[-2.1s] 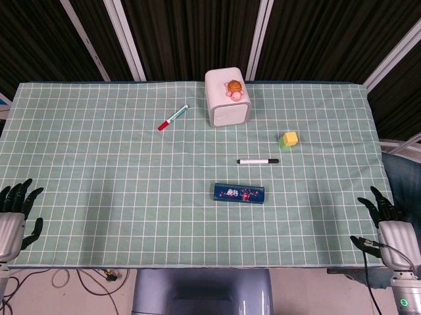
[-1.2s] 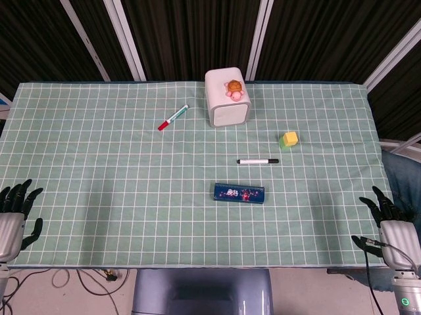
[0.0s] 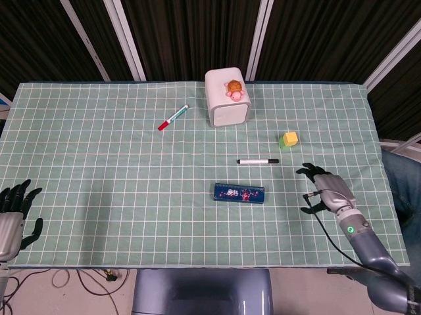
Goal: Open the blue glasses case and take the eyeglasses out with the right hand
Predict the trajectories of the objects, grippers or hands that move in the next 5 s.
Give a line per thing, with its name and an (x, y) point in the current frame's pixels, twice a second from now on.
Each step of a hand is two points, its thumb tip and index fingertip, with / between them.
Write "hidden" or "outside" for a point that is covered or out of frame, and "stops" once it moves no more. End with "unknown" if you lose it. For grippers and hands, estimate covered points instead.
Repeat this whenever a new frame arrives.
right robot hand: (301, 209)/(297, 172) (263, 205)/(256, 172) (238, 205)/(232, 175) (229, 203)/(223, 175) (222, 204)/(216, 177) (219, 204)/(212, 177) stops

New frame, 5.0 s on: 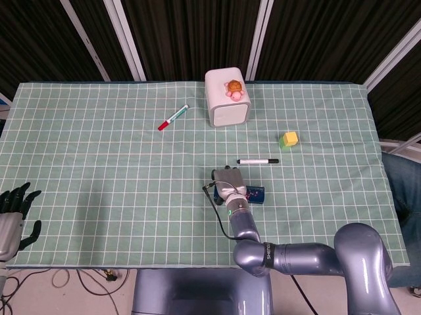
blue glasses case: (239, 193) (239, 194) (239, 196) (240, 198) (242, 199) (240, 198) (237, 193) (239, 192) (244, 191) (248, 190) (251, 190)
right robot hand: (219, 203)/(213, 179) (219, 203)/(214, 180) (219, 203)/(214, 181) (220, 205)/(213, 182) (221, 207)/(213, 184) (220, 206)/(211, 182) (219, 203)/(209, 179) (221, 202)/(211, 178) (225, 200)/(216, 177) (229, 200)/(221, 177) (231, 199)/(224, 176)

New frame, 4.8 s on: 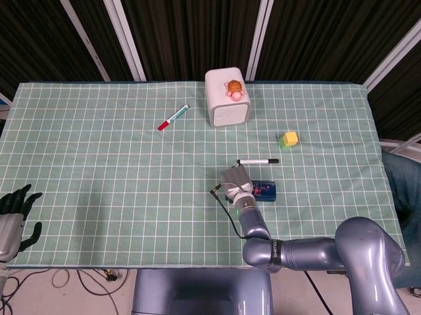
blue glasses case: (251, 190) (252, 189) (252, 189) (252, 188) (252, 188) (252, 187) (252, 185) (252, 182) (251, 181) (252, 181) (256, 183)
right robot hand: (230, 201)/(223, 177) (231, 197)/(225, 173) (234, 194)/(225, 166) (245, 199)/(235, 167) (255, 207)/(244, 175) (264, 214)/(253, 183) (273, 220)/(262, 187) (279, 222)/(270, 188) (282, 223)/(273, 189) (284, 224)/(275, 190) (289, 223)/(281, 189)

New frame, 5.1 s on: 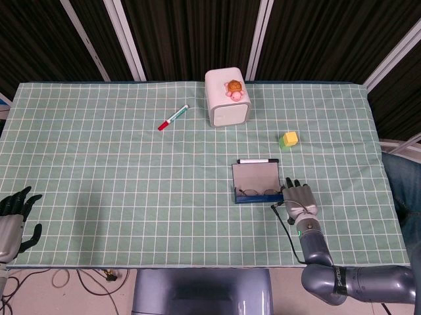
blue glasses case: (257, 183) (259, 182) (259, 182) (259, 181) (258, 180) (254, 179) (246, 177) (238, 179) (230, 180) (223, 180) (223, 180)
wire-rimmed eyeglasses: (261, 193) (265, 192) (265, 192) (265, 191) (265, 190) (261, 188) (255, 184) (248, 184) (240, 182) (234, 179) (234, 179)
white marker with black cap: (258, 161) (258, 160) (258, 160) (258, 160) (258, 160) (257, 156) (257, 151) stops
right robot hand: (290, 222)/(282, 188) (293, 215)/(286, 182) (282, 210)/(275, 177) (283, 199)/(274, 166) (287, 195)/(280, 162) (284, 190)/(278, 156) (276, 181)/(270, 148) (266, 179)/(259, 147) (256, 177)/(249, 144) (247, 169)/(240, 137) (255, 172)/(245, 136)

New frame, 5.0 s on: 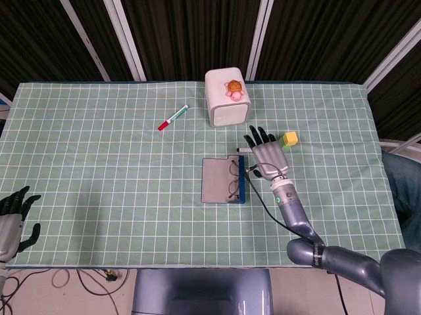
blue glasses case: (223, 180) (223, 180) (223, 180) (223, 180) (223, 181) (224, 182) (226, 185) (229, 187) (232, 187) (237, 187) (242, 185)
wire-rimmed eyeglasses: (234, 179) (234, 179) (234, 179) (234, 179) (234, 179) (235, 180) (236, 181) (238, 181) (240, 180) (243, 178) (246, 175)
right robot hand: (255, 172)/(245, 136) (269, 205)/(251, 169) (263, 214)/(243, 180) (252, 223)/(230, 191) (252, 224)/(231, 196) (257, 225)/(240, 197) (263, 224)/(246, 197) (267, 222)/(251, 195) (269, 217)/(255, 190) (273, 211)/(261, 185) (276, 206)/(264, 179)

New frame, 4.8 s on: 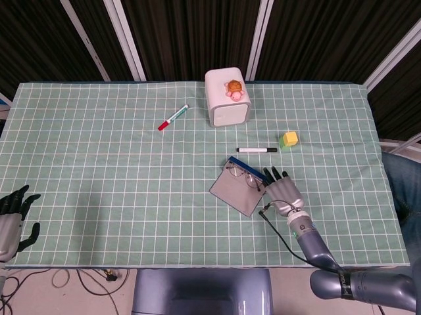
blue glasses case: (240, 186) (244, 184) (247, 182) (249, 180) stops
wire-rimmed eyeglasses: (245, 177) (247, 173) (249, 171) stops
right robot hand: (275, 208)/(263, 182) (277, 202)/(266, 175) (277, 197)/(267, 171) (277, 194)/(268, 167) (277, 191)/(268, 164) (275, 190)/(266, 161) (267, 182)/(259, 148) (259, 175)/(254, 141) (252, 173)/(247, 143) (248, 170)/(243, 145) (248, 169)/(244, 146)

